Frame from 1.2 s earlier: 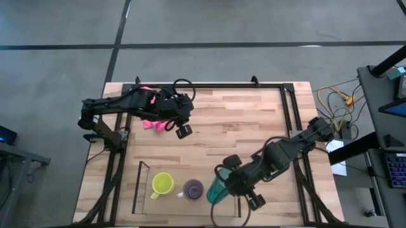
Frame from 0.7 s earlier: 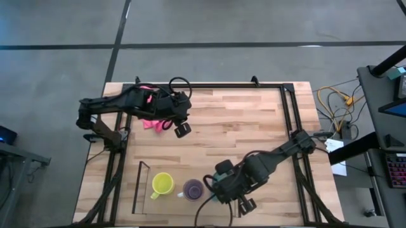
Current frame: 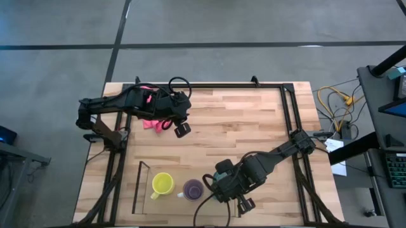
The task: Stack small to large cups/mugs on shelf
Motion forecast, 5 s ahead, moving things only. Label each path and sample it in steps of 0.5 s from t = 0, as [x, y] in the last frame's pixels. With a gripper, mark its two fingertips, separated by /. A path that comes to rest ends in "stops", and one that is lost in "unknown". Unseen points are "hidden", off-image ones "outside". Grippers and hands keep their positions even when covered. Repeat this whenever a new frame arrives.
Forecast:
robot's left gripper: [187, 109]/[189, 113] [187, 109]/[189, 113] [187, 109]/[189, 113] [187, 109]/[189, 113] [187, 109]/[189, 113] [187, 109]/[189, 113] [185, 115]/[186, 119] [159, 125]/[159, 128] [140, 109]/[140, 112] [143, 115]/[143, 118] [144, 116]/[144, 118]
robot's right gripper: [228, 192]/[228, 192] [227, 193]/[227, 193] [227, 194]/[227, 193] [227, 196]/[225, 193] [230, 201]/[228, 197] [226, 201]/[225, 198] [235, 186]/[233, 182] [251, 172]/[250, 168] [262, 149]/[261, 145] [266, 147]/[265, 143] [262, 145]/[261, 141]

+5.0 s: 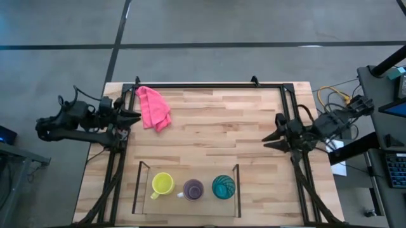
robot's left gripper: [144, 116]/[144, 118] [147, 122]/[147, 126] [147, 121]/[147, 124] [154, 126]/[153, 129] [160, 135]/[159, 137] stops
robot's right gripper: [262, 145]/[261, 141] [267, 133]/[266, 130] [264, 130]/[263, 127] [261, 133]/[260, 131] [259, 135]/[259, 132] [257, 135]/[256, 133] stops

